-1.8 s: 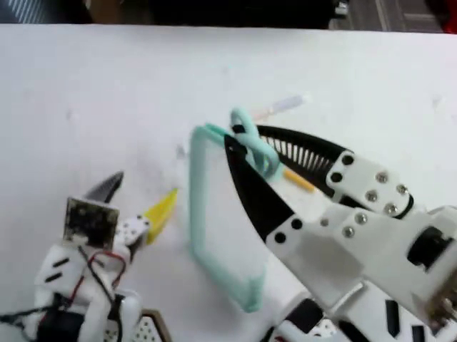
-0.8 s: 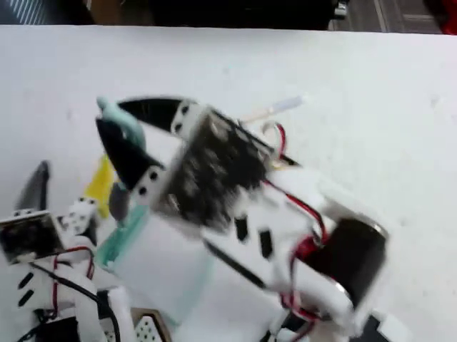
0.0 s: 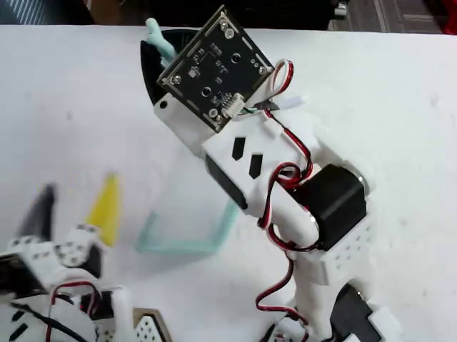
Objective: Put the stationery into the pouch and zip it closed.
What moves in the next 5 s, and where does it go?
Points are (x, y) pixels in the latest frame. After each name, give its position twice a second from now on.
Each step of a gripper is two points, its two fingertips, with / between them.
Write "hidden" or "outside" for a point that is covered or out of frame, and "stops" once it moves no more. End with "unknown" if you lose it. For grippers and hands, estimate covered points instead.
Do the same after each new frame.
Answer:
translucent teal zipper pouch: (193, 196) (169, 199) (200, 203) (199, 214) (199, 226) (189, 232) (171, 230) (161, 219) (182, 193) (202, 168) (208, 165)
left gripper: (52, 183)/(113, 173) (110, 165)/(168, 175) (140, 176)/(195, 197) (161, 192)/(210, 225) (181, 207)/(225, 252) (180, 220)/(221, 277) (166, 222)/(198, 269) (150, 208)/(169, 208) (167, 187)/(185, 188) (185, 166)/(202, 169) (189, 164)/(209, 170)
right gripper: (141, 41)/(151, 33) (136, 82)/(143, 73) (179, 108)/(186, 100) (178, 124)/(185, 116) (178, 141)/(185, 132) (122, 160)/(129, 150) (105, 191)/(112, 179) (104, 194)/(110, 182) (174, 134)/(182, 125) (244, 74)/(253, 69) (246, 86)/(256, 82)

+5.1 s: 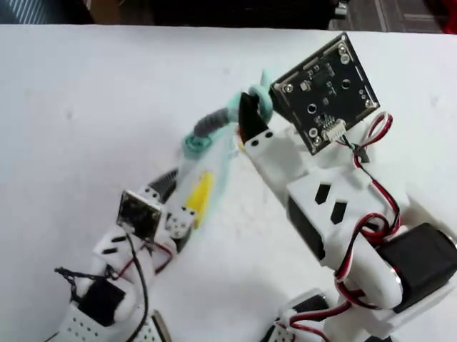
translucent teal zipper pouch: (208, 166) (200, 180) (198, 182) (198, 183) (199, 183) (187, 182) (182, 180) (185, 177) (189, 175) (195, 175) (200, 177)
left gripper: (189, 165)/(211, 171) (187, 180)/(213, 199) (182, 177)/(217, 204) (174, 182)/(211, 203) (165, 187)/(205, 202) (164, 185)/(186, 192) (166, 182)/(179, 187) (169, 179)/(181, 183) (174, 179)/(185, 184) (181, 183)/(192, 188) (185, 185)/(196, 190)
right gripper: (243, 93)/(253, 88) (228, 125)/(237, 121) (207, 140)/(216, 136) (219, 134)/(227, 131) (230, 128)/(238, 125) (231, 130)/(239, 127) (249, 160)/(259, 151) (293, 201)/(311, 170) (290, 211)/(303, 186) (233, 195)/(251, 168) (191, 199)/(207, 177)

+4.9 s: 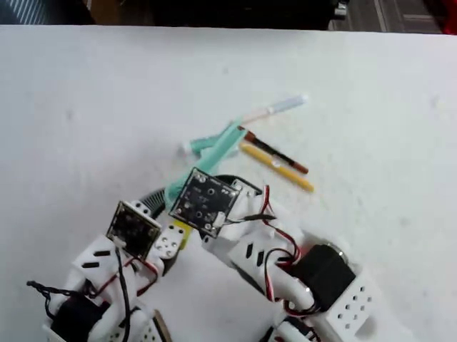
translucent teal zipper pouch: (200, 177) (201, 177) (205, 175) (209, 172) (208, 172) (207, 175) (208, 176) (207, 177) (207, 177) (194, 176) (177, 173)
left gripper: (185, 185)/(196, 190) (185, 185)/(196, 190) (190, 185)/(201, 191) (194, 185)/(205, 192) (193, 182)/(204, 188) (192, 186)/(202, 192) (192, 187)/(203, 193) (190, 190)/(201, 196) (190, 191)/(200, 197) (176, 185)/(187, 190) (158, 177)/(171, 180)
right gripper: (191, 200)/(208, 176) (190, 195)/(203, 179) (197, 185)/(209, 167) (204, 175)/(216, 156) (219, 157)/(233, 134) (230, 148)/(244, 127) (249, 139)/(270, 114) (253, 131)/(271, 109) (258, 127)/(277, 107) (272, 130)/(295, 113) (288, 134)/(315, 122)

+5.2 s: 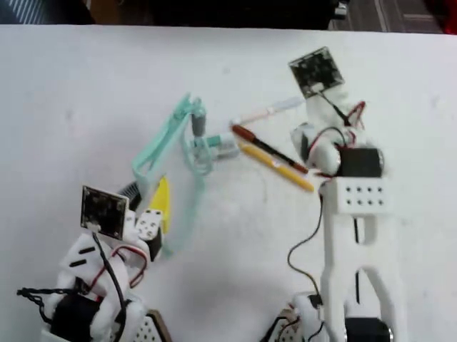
translucent teal zipper pouch: (170, 172) (172, 172) (181, 172) (178, 171) (177, 171) (178, 171) (179, 172) (184, 173) (190, 175) stops
brown and black marker: (270, 149) (270, 149) (270, 149) (270, 145) (270, 126) (268, 96) (267, 66) (217, 89) (167, 112) (162, 127) hidden
left gripper: (151, 174)/(165, 176) (154, 174)/(169, 178) (169, 177)/(189, 186) (167, 176)/(187, 184) (166, 176)/(188, 184) (168, 176)/(190, 185) (169, 177)/(193, 185) (173, 180)/(196, 189) (177, 183)/(199, 193) stops
right gripper: (295, 135)/(323, 126) (276, 149)/(299, 136) (266, 152)/(286, 140) (268, 149)/(279, 141) (269, 135)/(278, 129) (269, 113)/(278, 108) (269, 91)/(279, 87) (219, 111)/(229, 105) (169, 130)/(179, 123) (163, 145)/(173, 137) (172, 156)/(200, 129)

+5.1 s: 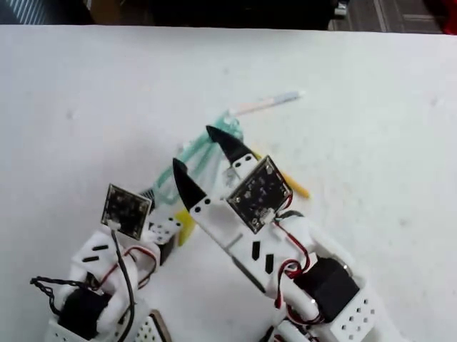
pink and lavender pen: (266, 103) (266, 103) (266, 103) (266, 103) (267, 104) (269, 112) (274, 133) (277, 145) stops
left gripper: (178, 183)/(200, 194) (174, 182)/(191, 190) (170, 181)/(182, 186) stops
right gripper: (174, 158)/(207, 126) (220, 122)/(255, 99) (262, 88)/(301, 74) (258, 93)/(293, 83) (258, 105)/(289, 96) (264, 118)/(289, 107) (275, 136)/(297, 119) (300, 128)/(321, 110) (300, 150)/(314, 130) (293, 156)/(303, 137) (287, 154)/(293, 140)

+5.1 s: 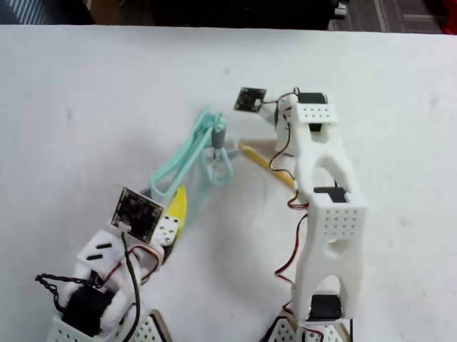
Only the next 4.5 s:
pink and lavender pen: (278, 145) (296, 146) (306, 125) (300, 125) (294, 126) (290, 101) (276, 83) (249, 76) (215, 75) (197, 89)
left gripper: (171, 180)/(184, 185) (171, 180)/(184, 185) (171, 180)/(184, 185) (174, 182)/(190, 189) (176, 183)/(196, 192) (176, 183)/(196, 192) (177, 183)/(197, 193) (178, 184)/(199, 194) (180, 184)/(202, 196) (181, 183)/(204, 196)
right gripper: (286, 154)/(291, 140) (301, 155)/(307, 146) (313, 136)/(320, 129) (303, 135)/(311, 126) (293, 133)/(302, 124) (279, 114)/(296, 108) (260, 99)/(281, 96) (232, 90)/(253, 87) (197, 86)/(218, 83) (182, 101)/(202, 97)

